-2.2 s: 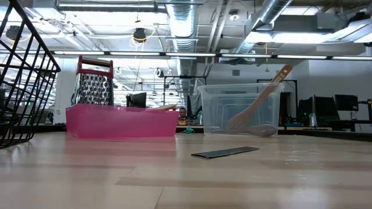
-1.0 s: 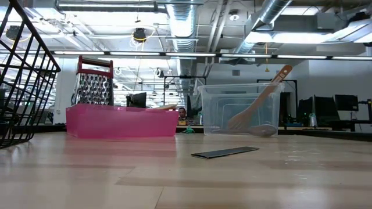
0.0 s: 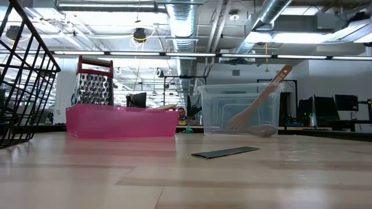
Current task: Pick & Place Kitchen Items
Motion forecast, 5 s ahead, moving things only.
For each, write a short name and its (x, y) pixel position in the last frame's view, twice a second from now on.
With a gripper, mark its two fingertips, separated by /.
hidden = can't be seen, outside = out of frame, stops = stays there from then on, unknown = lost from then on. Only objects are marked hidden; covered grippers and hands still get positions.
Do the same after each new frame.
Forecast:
wooden spatula: hidden hidden hidden (262, 69) (255, 90) (248, 99) (249, 105) stops
robot's right gripper: outside outside (261, 33)/(263, 31) (252, 71)/(253, 70) (245, 89)/(245, 88) (241, 87)/(241, 86) outside outside outside (283, 0)/(283, 1) outside

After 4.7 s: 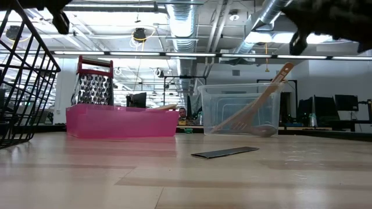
robot's left gripper: outside outside outside (91, 13)/(91, 13) (91, 29)/(91, 29) (88, 28)/(88, 28) (89, 34)/(89, 34) (89, 34)/(89, 33) (91, 23)/(91, 23) (100, 31)/(100, 31) (100, 31)/(100, 31)
robot's right gripper: (280, 7)/(280, 7) outside outside (308, 11)/(308, 12) (305, 29)/(304, 30) (303, 44)/(302, 45) stops

